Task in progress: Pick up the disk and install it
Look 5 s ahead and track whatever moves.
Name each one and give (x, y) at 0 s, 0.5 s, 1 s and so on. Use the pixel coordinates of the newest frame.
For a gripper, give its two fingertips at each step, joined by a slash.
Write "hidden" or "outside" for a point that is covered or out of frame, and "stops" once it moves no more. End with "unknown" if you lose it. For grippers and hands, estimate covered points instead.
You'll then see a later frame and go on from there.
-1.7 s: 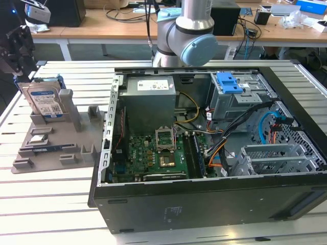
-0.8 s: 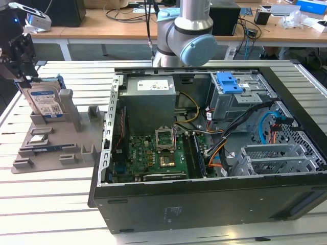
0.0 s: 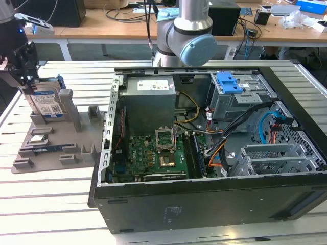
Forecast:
black robot gripper: (29, 94)/(36, 83) (30, 95)/(37, 85) (32, 97)/(38, 86) (33, 98)/(38, 88) (34, 99)/(39, 89) (34, 98)/(38, 90) (34, 98)/(38, 91) (35, 98)/(38, 91) (35, 97)/(37, 91) (34, 95)/(36, 89) (33, 93)/(35, 88)

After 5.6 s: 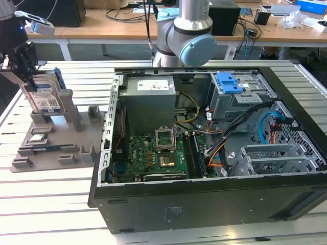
hard disk in blue caddy: (43, 93) (42, 91) (41, 89) (40, 87) (38, 83) (37, 80) (35, 77) (34, 74) (32, 70) (31, 66) (29, 61)
black robot gripper: (32, 91)/(34, 86) (31, 89)/(33, 84) (30, 88)/(32, 82) (28, 84)/(30, 78) (25, 81)/(28, 75) (24, 78)/(27, 72) (22, 74)/(25, 69) (20, 71)/(23, 65) (18, 67)/(21, 62) (15, 63)/(19, 57) (13, 58)/(16, 52)

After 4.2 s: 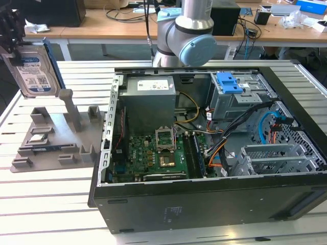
hard disk in blue caddy: (32, 69) (30, 64) (28, 59) (26, 54) (24, 49) (21, 44) (20, 39) (18, 35) (16, 30) (14, 26) (12, 20)
black robot gripper: (17, 66)/(20, 60) (14, 61)/(18, 55) (12, 56)/(15, 50) (9, 50)/(13, 45) (6, 45)/(10, 40) (4, 39)/(8, 34) (2, 34)/(6, 29) (1, 30)/(4, 26) outside outside outside

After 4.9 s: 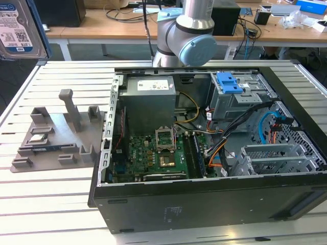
hard disk in blue caddy: (12, 21) (10, 16) (9, 11) (8, 8) (7, 7) (7, 6) (6, 5) (6, 4) (7, 3) (7, 2) (9, 1)

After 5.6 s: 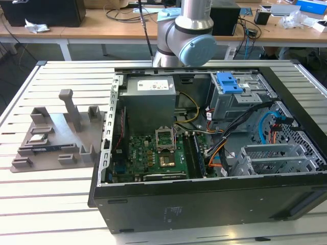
hard disk in blue caddy: (13, 1) hidden hidden hidden (27, 1) (45, 1) (58, 1) (74, 1) (93, 1) (112, 1) (130, 1)

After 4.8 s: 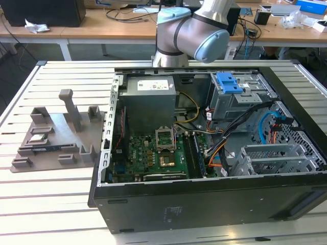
hard disk in blue caddy: (123, 1) (142, 1) (156, 1) (168, 1) (185, 1) (198, 1) (211, 1) (224, 1) (227, 2) (230, 3) (231, 3)

